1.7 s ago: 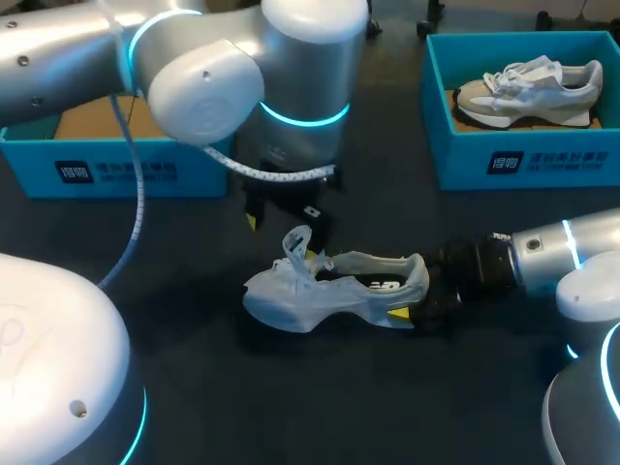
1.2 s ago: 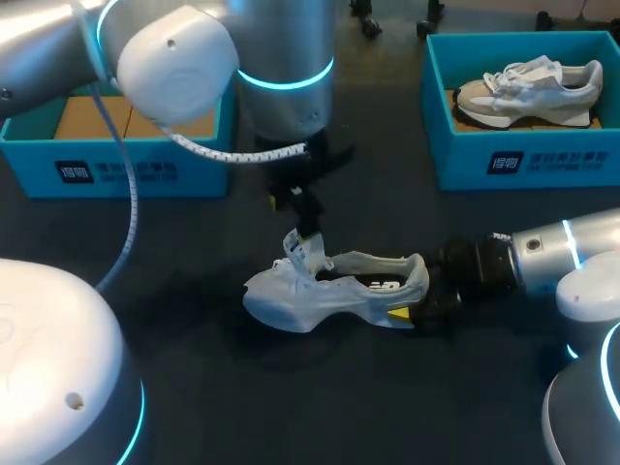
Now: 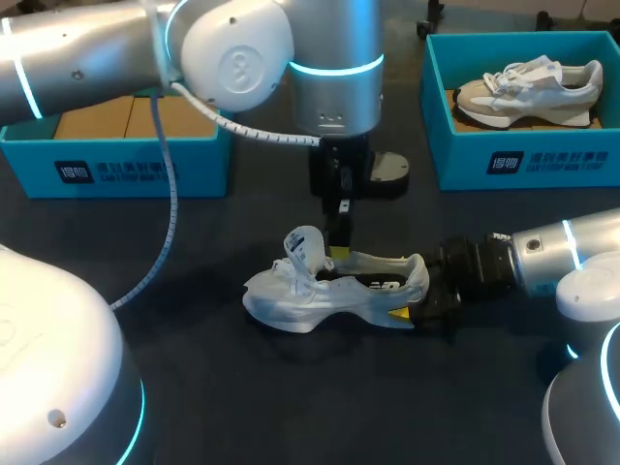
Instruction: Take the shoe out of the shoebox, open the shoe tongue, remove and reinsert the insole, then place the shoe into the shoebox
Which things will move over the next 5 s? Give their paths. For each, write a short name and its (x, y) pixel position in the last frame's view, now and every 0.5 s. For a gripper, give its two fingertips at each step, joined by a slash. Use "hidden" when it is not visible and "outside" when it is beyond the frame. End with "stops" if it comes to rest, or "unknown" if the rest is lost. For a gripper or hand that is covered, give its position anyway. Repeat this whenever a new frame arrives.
robot's left gripper: (341, 256)/(341, 257) (341, 256)/(341, 257) (343, 253)/(343, 254) (355, 255)/(355, 255) (371, 273)/(370, 273) (375, 290)/(375, 291) (373, 288)/(370, 302) (372, 288)/(368, 305) (370, 296)/(368, 304) (367, 295)/(367, 296) (357, 282)/(357, 282)

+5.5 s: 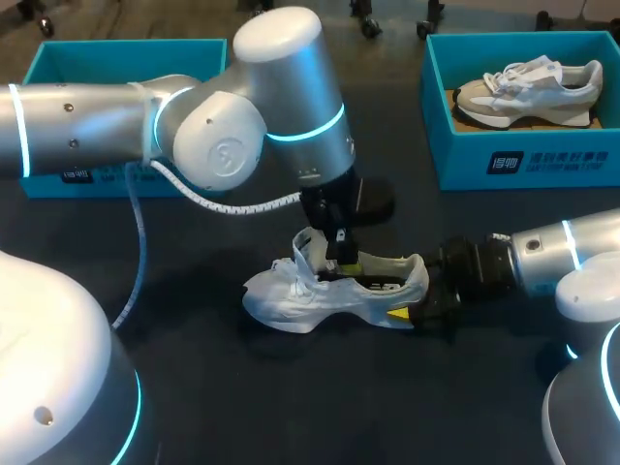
blue and black insole: (341, 290) (341, 290) (341, 290) (341, 290) (341, 290) (341, 290) (341, 289) (341, 288) (340, 282) (342, 277) (350, 276)
robot's left gripper: (354, 270)/(354, 270) (360, 276)/(360, 277) (372, 288)/(370, 296) (371, 291)/(366, 308) (373, 288)/(363, 317) (364, 304)/(362, 309) (359, 301)/(359, 302) (355, 293)/(355, 294) (348, 278)/(348, 279) (347, 265)/(347, 266) (353, 254)/(353, 255)

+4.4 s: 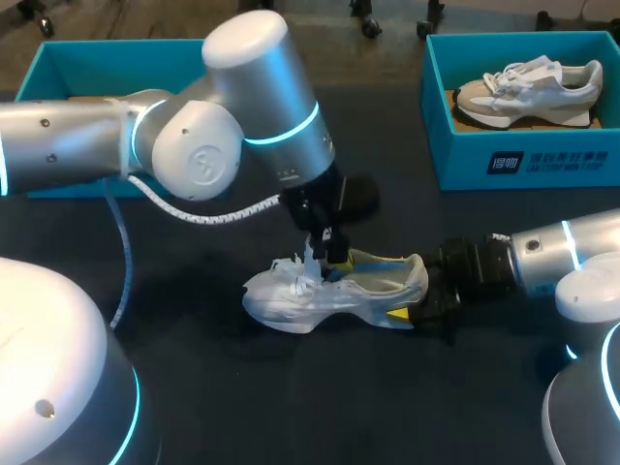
blue and black insole: (340, 277) (349, 276) (357, 275) (363, 274) (365, 273) (367, 272) (376, 262) (395, 237) (404, 219) (398, 210) (392, 201)
robot's left gripper: (347, 267)/(347, 268) (350, 254)/(350, 255) (376, 258)/(376, 259) (389, 256)/(386, 275) (390, 253)/(386, 282) (397, 263)/(395, 274) (403, 258)/(402, 261) (422, 230)/(422, 233) (434, 208)/(434, 211) (432, 183)/(431, 186) (402, 175)/(401, 178)

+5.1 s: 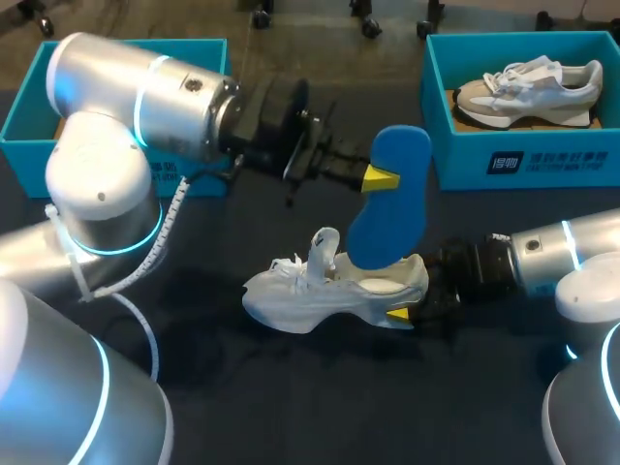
blue and black insole: (390, 200) (390, 196) (389, 194) (378, 196) (363, 203) stops
robot's left gripper: (400, 177)/(399, 180) (399, 169)/(398, 172) (402, 148)/(402, 149) (392, 137)/(392, 137) (379, 139)/(378, 137) (374, 142)/(374, 141) stops
robot's right gripper: (389, 315)/(387, 279) (389, 315)/(387, 279) (389, 315)/(387, 279) (389, 315)/(387, 279) (389, 315)/(387, 279) (389, 315)/(387, 279) (396, 319)/(395, 276) (408, 303)/(410, 260) (402, 289)/(407, 246) (393, 288)/(400, 244) (390, 292)/(398, 248)

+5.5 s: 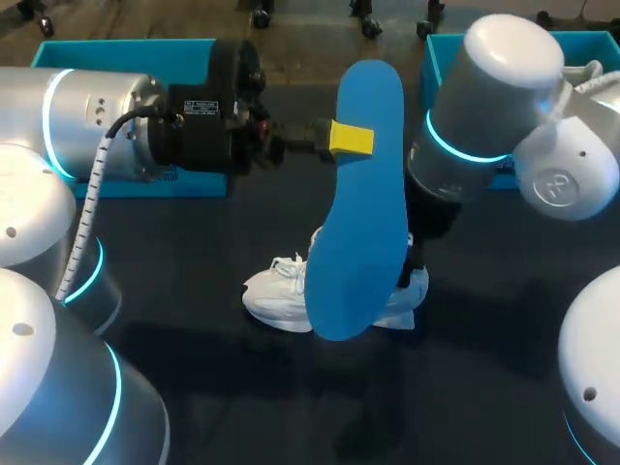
white sneaker: (335, 292) (335, 292) (335, 292) (335, 292) (335, 292) (331, 273) (328, 249) (327, 244) (330, 246) (336, 254) (336, 262)
robot's right gripper: (392, 286)/(398, 243) (389, 288)/(396, 244) (385, 276)/(392, 232) (375, 282)/(382, 241) (371, 284)/(374, 267) (371, 277)/(372, 275) (366, 268)/(367, 267) (354, 277)/(356, 277) (353, 276)/(355, 276) (361, 287)/(363, 287) (357, 302)/(359, 303)

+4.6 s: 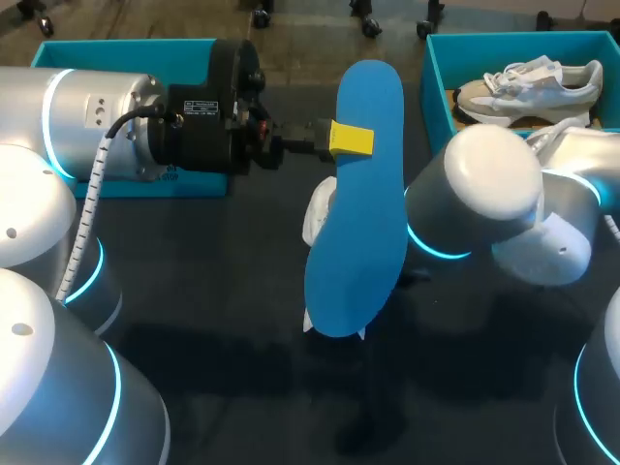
white sneaker: (337, 256) (336, 263) (335, 271) stops
blue and black insole: (359, 205) (359, 205) (359, 205) (359, 205) (359, 205) (359, 205) (359, 205) (359, 203) (350, 188) (327, 154) (312, 150)
robot's left gripper: (374, 144)/(373, 143) (373, 144)/(373, 143) (373, 144)/(373, 143) (373, 144)/(373, 143) (373, 144)/(373, 143) (373, 144)/(373, 143) (373, 144)/(373, 143) (373, 144)/(373, 143) (367, 138)/(367, 138) (335, 118)/(335, 118) (315, 128)/(315, 130)
robot's right gripper: (359, 289)/(361, 289) (358, 304)/(360, 304) (357, 305)/(363, 305) (339, 292)/(370, 297) (342, 262)/(385, 272) (361, 241)/(396, 253) (369, 222)/(390, 235) (374, 225)/(387, 238) (395, 215)/(402, 245) (415, 193)/(418, 225) (418, 185)/(422, 220)

